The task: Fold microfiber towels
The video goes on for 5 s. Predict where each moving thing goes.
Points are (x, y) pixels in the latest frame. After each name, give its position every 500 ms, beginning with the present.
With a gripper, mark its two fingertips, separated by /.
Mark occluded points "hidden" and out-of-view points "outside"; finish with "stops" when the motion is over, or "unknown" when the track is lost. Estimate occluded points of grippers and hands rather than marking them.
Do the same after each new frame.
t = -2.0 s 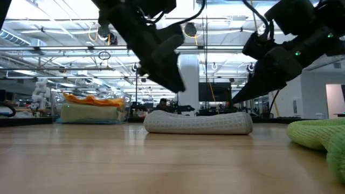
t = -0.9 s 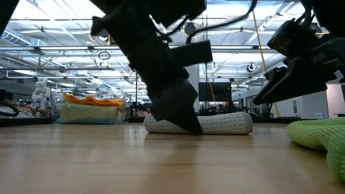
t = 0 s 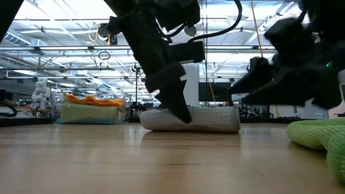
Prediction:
white waffle towel: (190, 120) (192, 119) (192, 117) (190, 115) (175, 106) (143, 68) (112, 75) (112, 82) (111, 83) (111, 91) (109, 94)
green microfiber towel: (326, 141) (320, 139) (315, 140) stops
robot's left gripper: (187, 120)/(187, 121) (190, 118)/(190, 118) (186, 104)/(190, 111) (189, 105)/(198, 118) (180, 112)/(180, 113) (146, 64)/(146, 64) (117, 69)/(117, 69) (116, 77)/(116, 78) (115, 73)/(115, 73) (112, 88)/(112, 89) (109, 92)/(107, 97)
robot's right gripper: (242, 100)/(231, 92) (225, 129)/(219, 116) (216, 115)/(215, 114) (211, 111)/(211, 110) (210, 105)/(209, 104) (231, 79)/(228, 79) (247, 83)/(243, 82) (240, 77)/(238, 77) (222, 69)/(225, 71) (194, 77)/(198, 78) (192, 78)/(197, 78)

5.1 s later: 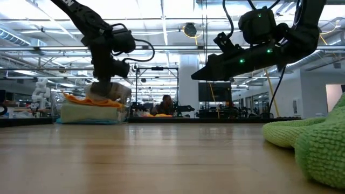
white waffle towel: (109, 94) (107, 93) (107, 93) (106, 94) (104, 94) (102, 95) (100, 95) (99, 95) (98, 96) (97, 97) (96, 99)
robot's left gripper: (109, 90)/(107, 96) (100, 90)/(105, 95) (96, 90)/(104, 94) (87, 96)/(92, 100) (93, 84)/(93, 85) (89, 86)/(87, 91) (78, 93)/(79, 99) (81, 82)/(84, 84) (91, 93)/(93, 93) (98, 89)/(98, 89) (110, 102)/(111, 102)

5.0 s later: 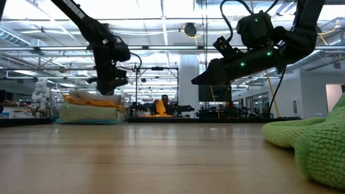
green microfiber towel: (316, 140) (316, 140) (316, 140) (316, 140) (309, 132) (291, 112) (274, 93) (258, 84) (249, 84) (252, 84) (249, 78)
robot's left gripper: (110, 102)/(111, 102) (117, 73)/(118, 73) (146, 44)/(147, 44) (183, 64)/(189, 59) (215, 68)/(227, 59) (242, 67)/(257, 54) (248, 59)/(266, 46) (201, 45)/(205, 44) (227, 71)/(234, 69) (240, 81)/(248, 81) (207, 68)/(208, 68)
robot's right gripper: (193, 82)/(196, 82) (200, 81)/(202, 81) (277, 80)/(264, 87) outside outside/(341, 97) (315, 63)/(314, 63) (240, 23)/(240, 23) outside outside outside outside

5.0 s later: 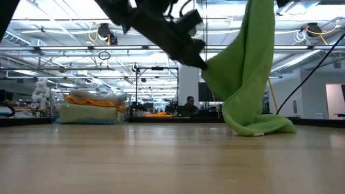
green microfiber towel: (249, 78) (233, 67) (213, 67) (215, 85) (217, 102) (218, 120) (214, 123) (211, 126) (211, 127) (209, 126) (204, 124)
robot's left gripper: (207, 68)/(208, 68) outside outside (168, 61)/(168, 61) (163, 86)/(163, 86) (157, 108)/(157, 109) (153, 109)/(153, 109) (135, 109)/(130, 112) (147, 101)/(142, 105) (149, 117)/(142, 118) (144, 104)/(144, 104)
robot's right gripper: outside outside outside (230, 38)/(230, 38) (235, 69)/(235, 69) (252, 90)/(252, 90) (261, 99)/(261, 100) (276, 90)/(267, 101) (280, 106)/(274, 113) (286, 112)/(285, 112) (276, 94)/(276, 94)

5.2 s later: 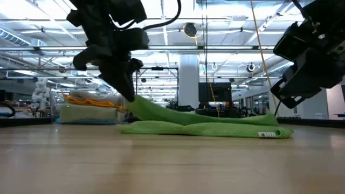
green microfiber towel: (202, 123) (201, 123) (200, 122) (199, 120) (201, 126) (201, 128) (201, 128) (200, 128) (200, 128) (199, 129) (193, 128)
robot's left gripper: (134, 100)/(133, 100) (134, 102)/(133, 102) (133, 102)/(133, 102) (131, 92)/(130, 92) (115, 107)/(112, 107) (161, 74)/(162, 73) (162, 115)/(162, 116) (155, 112)/(155, 114) (155, 90)/(155, 90) (198, 74)/(202, 71) (244, 121)/(254, 123)
robot's right gripper: (280, 92)/(280, 92) (274, 102)/(267, 107) (267, 111)/(266, 111) (276, 106)/(276, 106) (300, 106)/(292, 110) (247, 95)/(243, 97) (228, 120)/(228, 119) (230, 126)/(230, 126) (220, 93)/(220, 94) (246, 102)/(244, 103) (275, 94)/(272, 95)

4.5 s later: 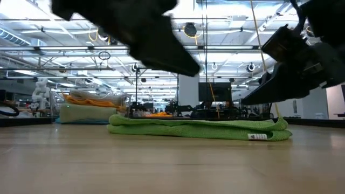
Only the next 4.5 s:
green microfiber towel: (199, 129) (194, 128) (194, 130) (198, 134) (201, 137) (202, 126) (198, 113) (191, 104) (185, 96) (181, 92)
robot's left gripper: (191, 75)/(195, 72) (248, 113)/(259, 115) (182, 159)/(181, 160) (170, 68)/(172, 62) (207, 107)/(217, 118) (193, 153)/(193, 155) (191, 106)/(191, 106) (168, 88)/(168, 88) (163, 43)/(164, 42) (159, 50)/(159, 50)
robot's right gripper: (245, 103)/(243, 104) (274, 94)/(271, 95) (287, 96)/(283, 98) (306, 91)/(299, 95) (304, 103)/(296, 106) (307, 96)/(295, 99) (328, 110)/(293, 107) (323, 140)/(281, 122) (290, 138)/(260, 119) (289, 140)/(257, 116)

